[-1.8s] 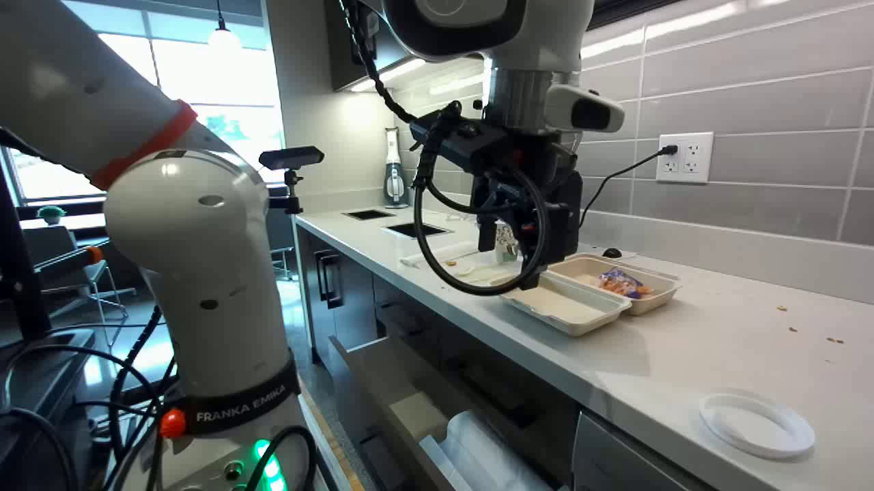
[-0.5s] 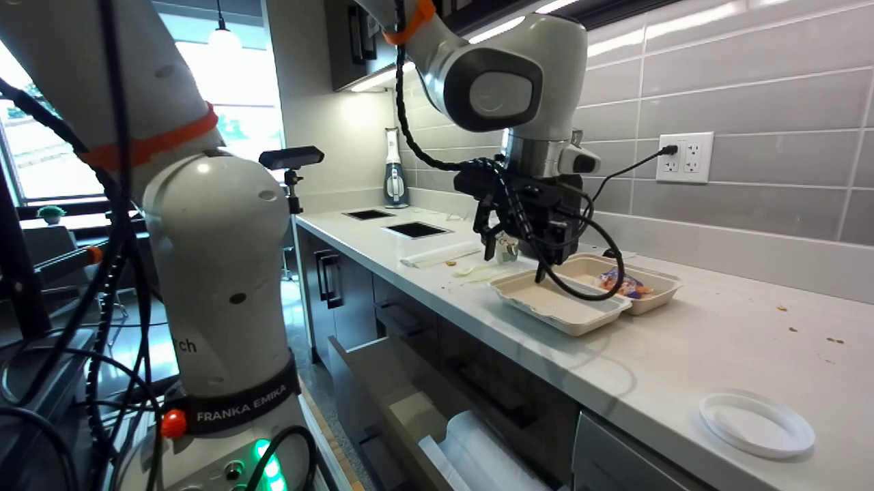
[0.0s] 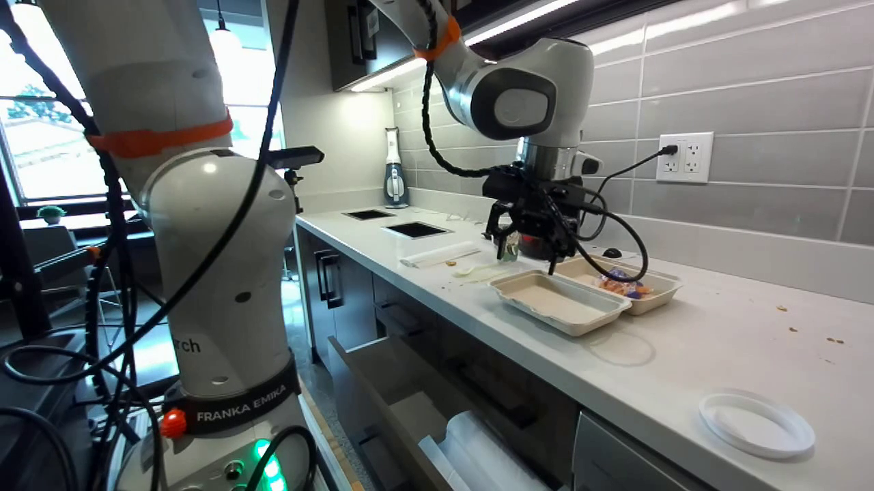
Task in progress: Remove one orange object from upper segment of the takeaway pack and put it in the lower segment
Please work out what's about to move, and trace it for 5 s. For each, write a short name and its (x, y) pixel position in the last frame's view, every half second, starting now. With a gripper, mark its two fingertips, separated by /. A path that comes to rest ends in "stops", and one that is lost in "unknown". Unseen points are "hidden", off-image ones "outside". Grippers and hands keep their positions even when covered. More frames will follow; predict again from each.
gripper: (549, 273)/(502, 259) (563, 273)/(517, 260) (574, 272)/(537, 261) (585, 271)/(572, 268) (598, 275)/(598, 275) (608, 272)/(608, 272) (610, 277)/(610, 277) (615, 280)/(614, 280) (622, 281)/(622, 281) (627, 284)/(620, 283) (629, 282)/(614, 280)

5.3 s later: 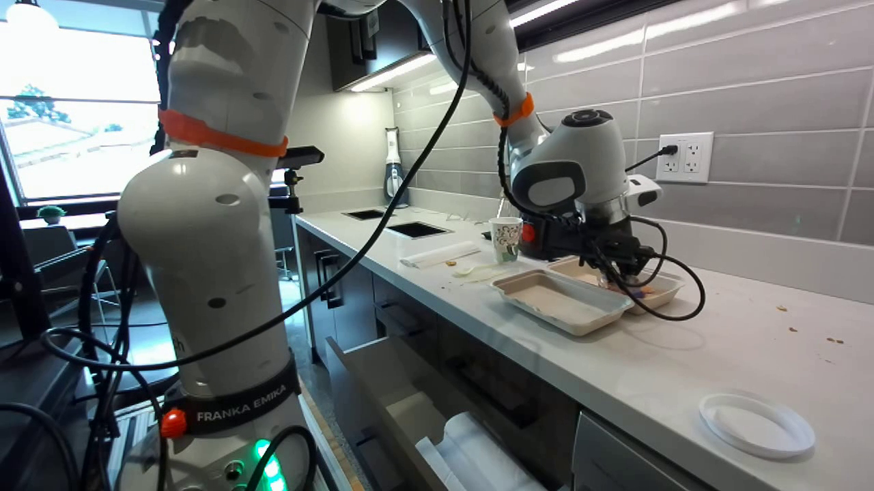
orange baby carrot: (612, 286) (614, 286) (616, 286) (629, 288) (632, 287) (630, 274) (624, 256) (602, 254) (570, 262) (550, 281) (549, 299)
gripper: (624, 284)/(611, 282) (620, 284)/(616, 283) (622, 284)/(618, 283) (640, 284)/(635, 284) (634, 281)/(630, 281) (630, 269)/(626, 268) (626, 250)/(622, 249) (605, 241)/(601, 240) (574, 252)/(569, 250) (552, 278)/(548, 276) (564, 290)/(550, 285)

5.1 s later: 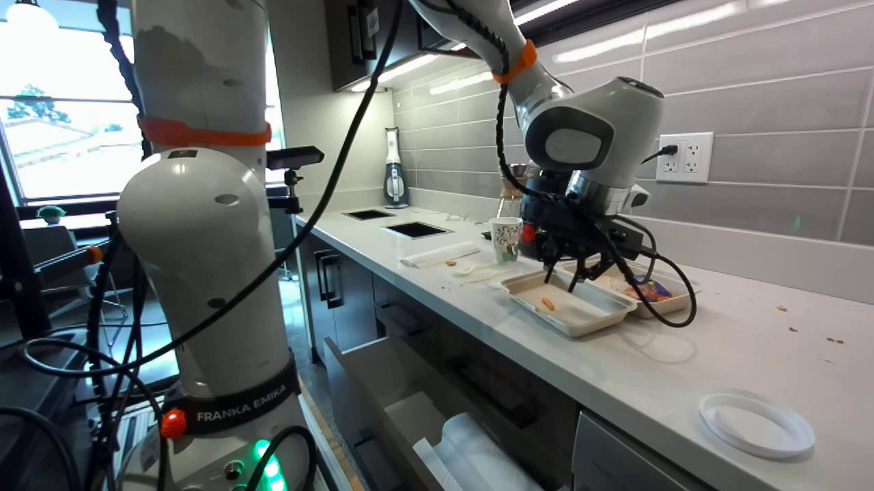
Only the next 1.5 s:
gripper: (568, 290)/(547, 282) (585, 281)/(540, 266) (619, 261)/(568, 253) (601, 247)/(551, 238)

